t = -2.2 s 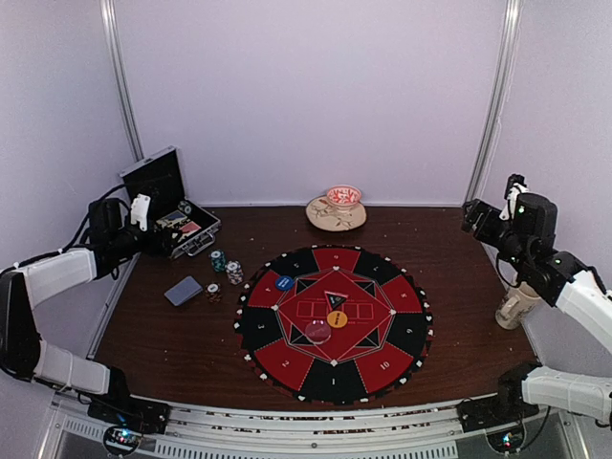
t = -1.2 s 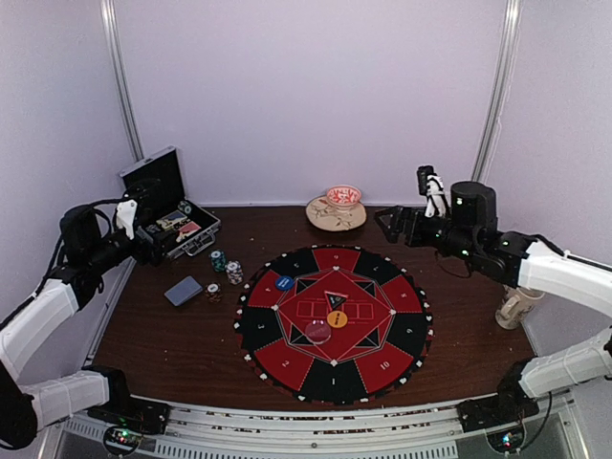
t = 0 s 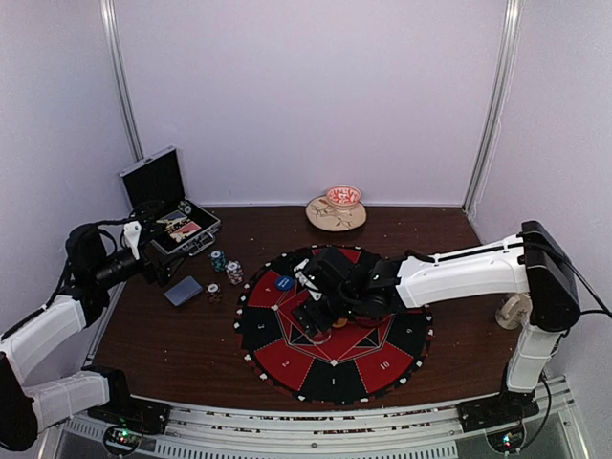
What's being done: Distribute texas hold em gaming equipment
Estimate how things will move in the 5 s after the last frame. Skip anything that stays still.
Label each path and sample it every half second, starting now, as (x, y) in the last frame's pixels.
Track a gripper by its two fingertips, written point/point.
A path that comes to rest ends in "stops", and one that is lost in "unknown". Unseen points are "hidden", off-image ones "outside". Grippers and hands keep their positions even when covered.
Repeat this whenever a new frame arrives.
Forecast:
clear round dealer button: (318, 332) hidden hidden hidden hidden hidden hidden hidden (306, 283) stops
robot's right gripper: (297, 318)/(325, 293) (304, 340)/(328, 316) (306, 343)/(326, 323) (308, 338)/(323, 322) (292, 263)/(311, 252) (304, 270)/(322, 261) (298, 284)/(315, 275) (294, 289)/(318, 273) (268, 266)/(295, 247) (273, 289)/(295, 269) (273, 292)/(292, 275)

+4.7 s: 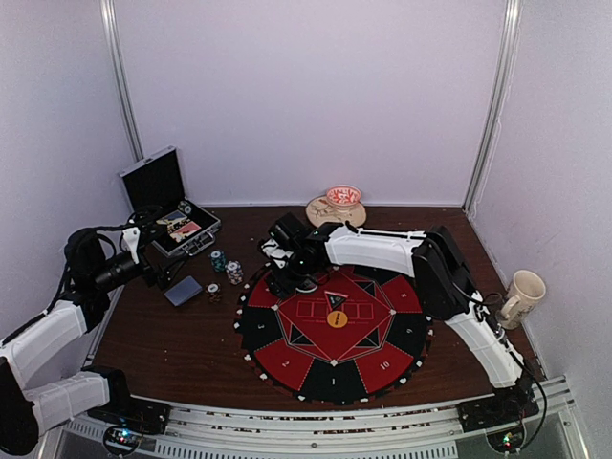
robot's right gripper: (274, 291)/(294, 273) (272, 292)/(291, 275) (276, 289)/(288, 277) (270, 297)/(281, 285) (286, 299)/(298, 288) (336, 283)/(351, 275) (360, 285)/(375, 280) (362, 285)/(378, 280) (363, 288)/(379, 283) (359, 289)/(387, 279) (333, 318)/(360, 301)

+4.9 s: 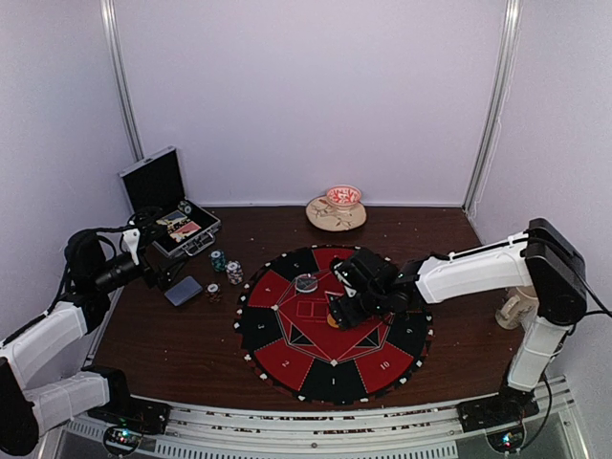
orange big blind button: (337, 319) hidden hidden hidden hidden hidden hidden hidden hidden hidden (292, 339)
robot's right gripper: (333, 313)/(361, 297) (326, 325)/(351, 310) (324, 323)/(342, 311) (324, 323)/(341, 312) (324, 326)/(341, 314) (325, 327)/(340, 316) (316, 344)/(330, 330) (282, 339)/(296, 325) (281, 344)/(296, 329) (280, 347)/(304, 322) (308, 292)/(336, 276)

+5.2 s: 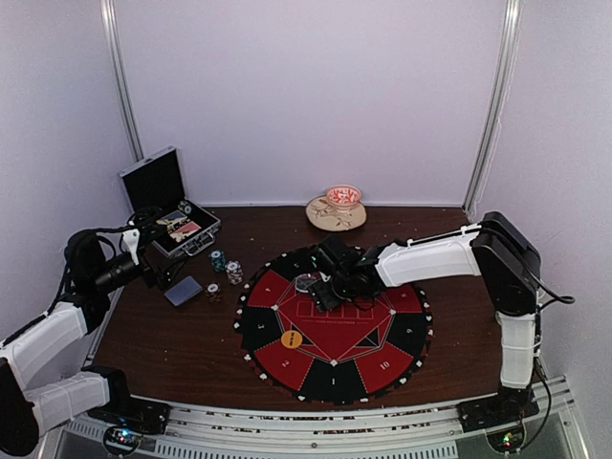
robot's left gripper: (166, 227)/(188, 256) (166, 227)/(188, 256) (166, 227)/(188, 256) (166, 227)/(188, 256) (165, 226)/(188, 255) (172, 229)/(192, 257) (176, 230)/(196, 252) (196, 219)/(215, 237) (199, 233)/(217, 248) (209, 243)/(227, 258) (207, 243)/(225, 257)
robot's right gripper: (315, 298)/(340, 284) (317, 299)/(332, 290) (331, 305)/(341, 299) (363, 339)/(375, 333) (341, 315)/(378, 297) (319, 289)/(356, 267) (321, 285)/(359, 265) (346, 292)/(385, 274) (342, 299)/(379, 282) stops

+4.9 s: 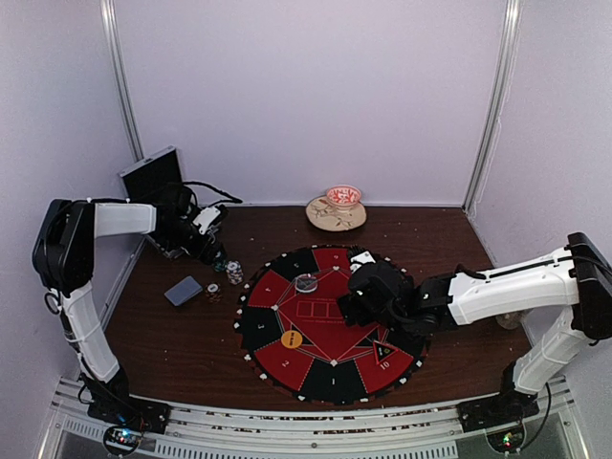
robot's left gripper: (207, 243)/(225, 257) (208, 245)/(225, 258) (209, 247)/(224, 258) (209, 246)/(226, 258) (217, 236)/(231, 252) (227, 252)/(237, 271) (226, 260)/(237, 278) (228, 263)/(238, 279) (229, 261)/(239, 276) stops

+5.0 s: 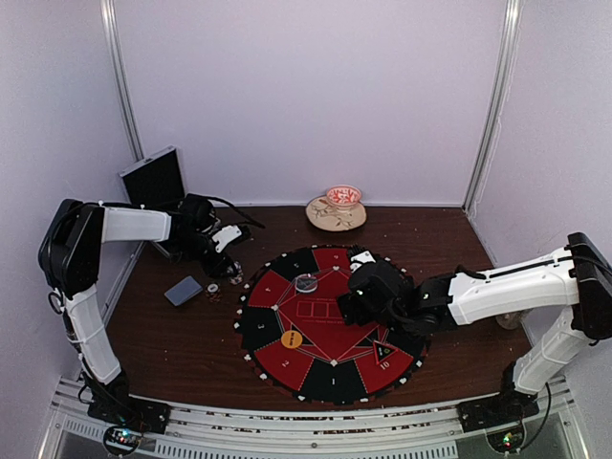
small stack of blue-and-white poker chips: (233, 268) (234, 258) (274, 254) (340, 266) (382, 286) (395, 284) stops
robot's left gripper: (230, 265)/(236, 274) (229, 261)/(235, 270) (264, 251)/(268, 264) (335, 259)/(338, 272) (378, 283)/(379, 297) (393, 281)/(396, 294) (393, 282)/(396, 295) (392, 279)/(394, 292) (391, 276)/(394, 294) (391, 272)/(395, 295) (391, 268)/(398, 297)
robot's right gripper: (341, 298)/(378, 281) (341, 297)/(378, 281) (366, 274)/(405, 264) (419, 248)/(456, 252) (423, 250)/(460, 256) (444, 239)/(479, 251) (443, 239)/(478, 251) (441, 240)/(475, 251) (441, 241)/(475, 251) (439, 241)/(473, 251) (434, 244)/(469, 253)

